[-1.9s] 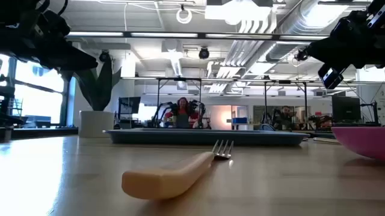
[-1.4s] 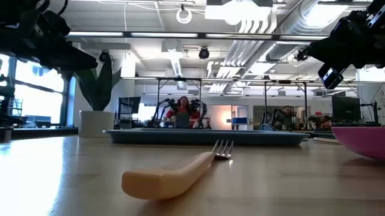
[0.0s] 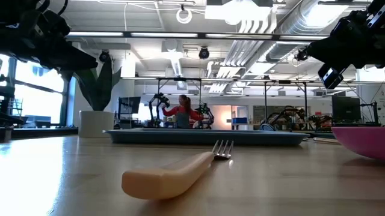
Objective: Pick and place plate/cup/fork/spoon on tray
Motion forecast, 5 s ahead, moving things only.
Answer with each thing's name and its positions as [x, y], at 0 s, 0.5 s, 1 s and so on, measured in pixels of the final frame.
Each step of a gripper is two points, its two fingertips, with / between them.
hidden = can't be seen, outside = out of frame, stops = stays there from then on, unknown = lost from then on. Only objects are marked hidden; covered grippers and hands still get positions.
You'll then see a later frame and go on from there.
robot's left gripper: [98, 64]/[96, 62] [98, 65]/[96, 62] [98, 65]/[96, 62] [98, 64]/[96, 62] [98, 64]/[97, 62] [100, 58]/[99, 54] [101, 52]/[100, 48] stops
robot's right gripper: [310, 49]/[307, 53] [310, 49]/[307, 53] [307, 51]/[305, 55] [307, 51]/[304, 55] [306, 50]/[304, 55] [302, 20]/[300, 25] outside [305, 11]/[304, 15] [304, 17]/[299, 29] [325, 44]/[314, 54] [346, 85]/[331, 91]

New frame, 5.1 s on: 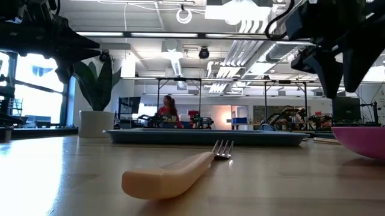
pink plate: [365, 142] [365, 142] [365, 142] [365, 142] [359, 144] [353, 143] [328, 113] [280, 49] [242, 61] [204, 73] [201, 81]
robot's right gripper: [350, 92]/[333, 98] [346, 119]/[329, 121] [348, 133]/[330, 133] [355, 143]/[337, 143] [348, 142]/[347, 142] [356, 136]/[355, 136] [331, 103]/[331, 103] [282, 82]/[282, 82] [236, 80]/[236, 80] [231, 85]/[231, 85] [243, 99]/[243, 99]

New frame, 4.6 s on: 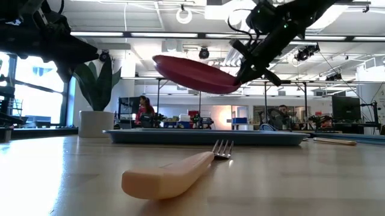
pink plate: [197, 75] [202, 83] [206, 99] [207, 121] [206, 128] stops
robot's left gripper: [99, 56]/[98, 52] [100, 57]/[99, 53] [100, 57]/[99, 53] [100, 57]/[99, 53] [100, 57]/[99, 53] [100, 57]/[99, 53] [100, 56]/[99, 52] [99, 28]/[97, 24] [90, 20]/[88, 16] [78, 8]/outside [41, 23]/[27, 8]
robot's right gripper: [234, 87]/[234, 87] [241, 97]/[241, 97] [240, 101]/[240, 101] [237, 122]/[237, 122] [238, 128]/[238, 128] [237, 128]/[240, 129] [236, 124]/[240, 126] [231, 103]/[235, 104] [223, 87]/[226, 88] [220, 82]/[224, 83] [221, 82]/[224, 83]

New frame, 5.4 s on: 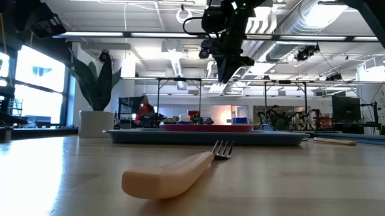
green translucent cup: hidden hidden hidden hidden [20, 98] [77, 81] [134, 65] [153, 60] [163, 59] [163, 73] [159, 93]
robot's left gripper: [19, 29]/[0, 12] [11, 55]/outside [8, 71]/outside [13, 89]/outside [7, 88]/[6, 87] [76, 69]/[76, 69] [133, 55]/[133, 55] [154, 49]/[154, 49] [155, 51]/[155, 51] [155, 67]/[155, 67] [151, 86]/[151, 86]
robot's right gripper: [221, 82]/[224, 83] [220, 82]/[224, 83] [220, 82]/[224, 83] [220, 82]/[224, 83] [220, 82]/[224, 83] [216, 72]/[219, 74] [227, 38]/[230, 40] [233, 35]/[236, 36] [235, 38]/[238, 39] stops

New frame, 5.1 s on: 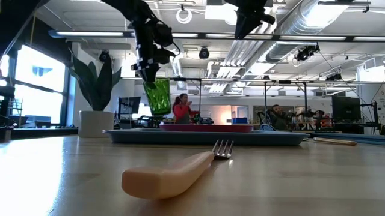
green translucent cup: [158, 97] [155, 108] [154, 113] stops
robot's left gripper: [152, 87]/[152, 87] [149, 99]/[149, 99] [149, 103]/[149, 103] [148, 107]/[148, 107] [147, 108]/[149, 108] [148, 96]/[150, 96] [153, 78]/[155, 77] [152, 51]/[153, 48] [136, 38]/[137, 34] [121, 34]/[121, 29] [125, 31]/[125, 26]
robot's right gripper: [236, 39]/[240, 40] [237, 39]/[240, 40] [237, 39]/[240, 41] [237, 39]/[240, 41] [237, 39]/[240, 41] [237, 39]/[240, 41] [241, 40]/[244, 41] [257, 45]/[261, 46] [281, 56]/[285, 57] [322, 71]/[326, 71] [342, 80]/[347, 80]

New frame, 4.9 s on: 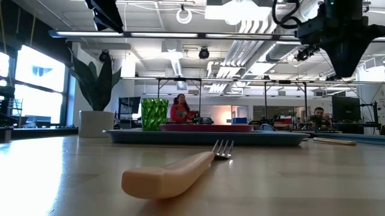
spoon with peach handle: [330, 141] [330, 141] [330, 141] [330, 141] [330, 141] [330, 141] [320, 134] [296, 117] [271, 99] [264, 90] [259, 109]
robot's left gripper: [122, 32]/[122, 28] [129, 30]/[129, 25] [133, 27]/[134, 22] [133, 28]/[134, 23] [133, 28]/[134, 23] [133, 28]/[134, 23] [133, 28]/[134, 23] [133, 28]/[134, 23] [133, 34]/[134, 31] stops
robot's right gripper: [342, 78]/[348, 78] [332, 89]/[339, 90] [319, 110]/[329, 109] [309, 122]/[318, 122] [317, 142]/[325, 141] [321, 147]/[326, 146] [321, 143]/[322, 143] [307, 125]/[308, 125] [268, 101]/[269, 102] [261, 91]/[263, 92] [256, 110]/[258, 110]

